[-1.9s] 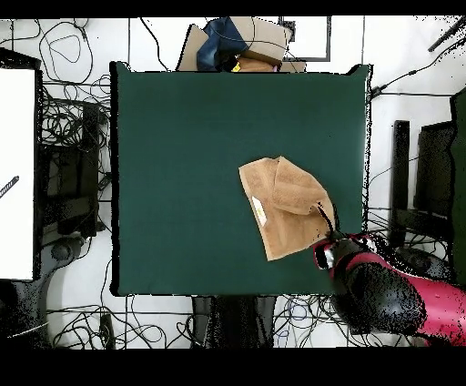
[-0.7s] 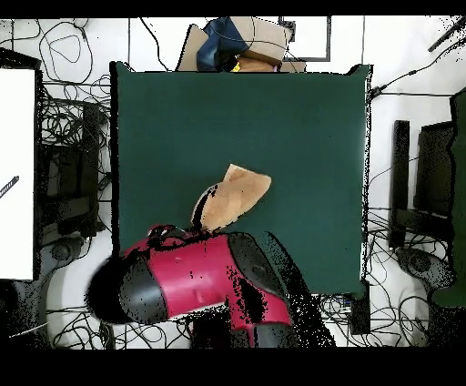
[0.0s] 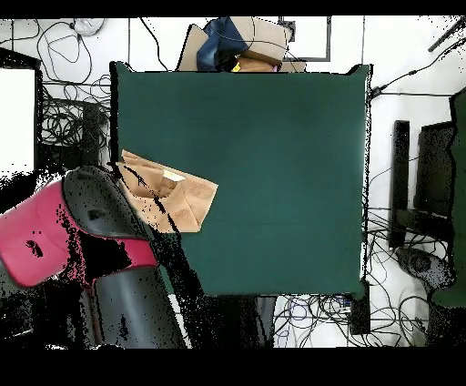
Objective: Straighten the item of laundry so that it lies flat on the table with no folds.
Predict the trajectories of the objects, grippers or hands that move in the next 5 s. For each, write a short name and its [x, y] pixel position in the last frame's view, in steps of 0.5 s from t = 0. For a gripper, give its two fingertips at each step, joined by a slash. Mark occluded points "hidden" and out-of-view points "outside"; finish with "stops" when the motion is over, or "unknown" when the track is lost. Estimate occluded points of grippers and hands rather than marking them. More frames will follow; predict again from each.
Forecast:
gripper: [127, 207]/[127, 207] [131, 192]/[131, 192] [174, 176]/[174, 176] [224, 183]/[224, 183] [228, 195]/[228, 195] [213, 204]/[213, 204] [205, 215]/[205, 215] [200, 210]/[200, 210] [201, 209]/[201, 209] [201, 205]/[201, 205] [198, 201]/[198, 201]

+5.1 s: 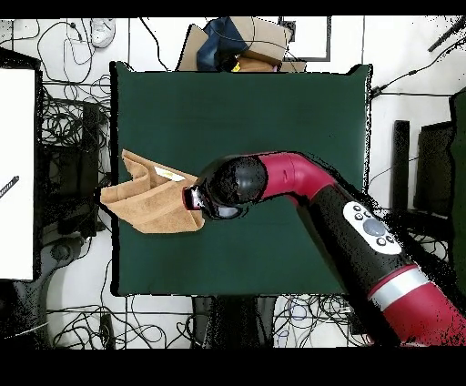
gripper: [197, 202]/[197, 202] [195, 199]/[195, 199] [200, 189]/[200, 189] [203, 168]/[203, 168] [206, 166]/[206, 166] [208, 171]/[208, 171] [206, 173]/[206, 173] [204, 173]/[204, 173] [203, 173]/[203, 173] [201, 175]/[207, 169] [198, 175]/[207, 165]

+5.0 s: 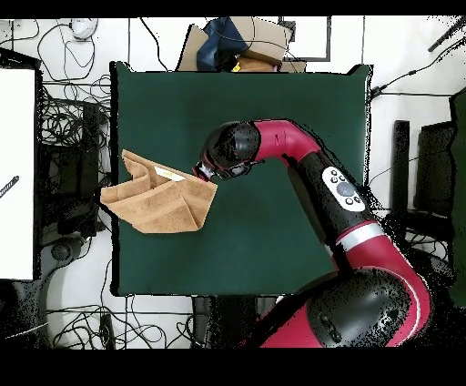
gripper: [199, 175]/[207, 165] [195, 178]/[203, 168] [191, 190]/[199, 181] [191, 192]/[199, 183] [192, 192]/[200, 182] [193, 190]/[201, 181] [193, 190]/[201, 181] [191, 185]/[199, 176] [188, 181]/[196, 172] [184, 184]/[192, 175] [184, 184]/[192, 175]

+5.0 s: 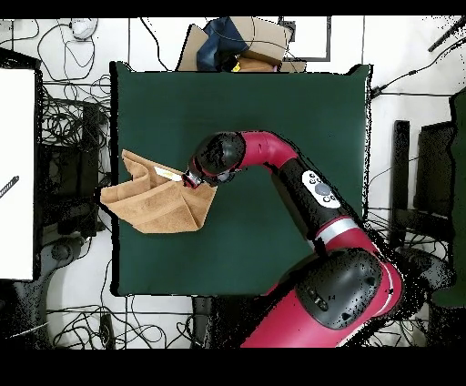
tan towel: [159, 197] [159, 197] [159, 197] [159, 197] [159, 197] [159, 197] [159, 197] [159, 197] [160, 197] [164, 197] [176, 194]
gripper: [184, 184]/[192, 175] [184, 184]/[192, 175] [184, 184]/[192, 175] [185, 184]/[194, 175] [185, 184]/[193, 175] [185, 184]/[193, 175] [189, 181]/[191, 179] [191, 180]/[191, 180] [191, 180]/[191, 180] [198, 186]/[198, 186] [217, 189]/[217, 189]

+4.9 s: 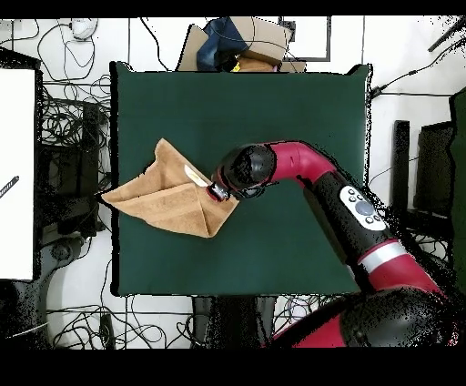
tan towel: [174, 195] [185, 189] [203, 185] [239, 162] [276, 140] [307, 142] [318, 147] [299, 169] [296, 175] [303, 182] [296, 185]
gripper: [211, 190]/[211, 190] [224, 186]/[224, 186] [237, 186]/[237, 186] [267, 170]/[267, 170] [299, 132]/[299, 132] [347, 130]/[347, 130] [356, 143]/[356, 143] [320, 158]/[320, 158] [319, 174]/[319, 174] [326, 183]/[326, 183] [322, 188]/[322, 188]

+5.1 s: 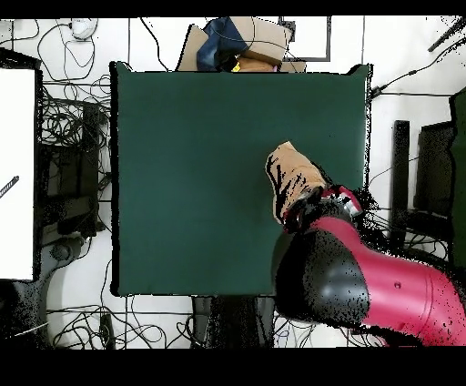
tan towel: [296, 186] [294, 203] [265, 259] [250, 283] [245, 289] [250, 292] [245, 292] [229, 296] [200, 313] [168, 330] [170, 320]
gripper: [322, 188]/[322, 188] [313, 213]/[313, 213] [288, 278]/[288, 278] [260, 323]/[260, 323] [257, 319]/[257, 319] [247, 334]/[247, 334] [243, 332]/[243, 332] [227, 335]/[227, 335] outside outside outside

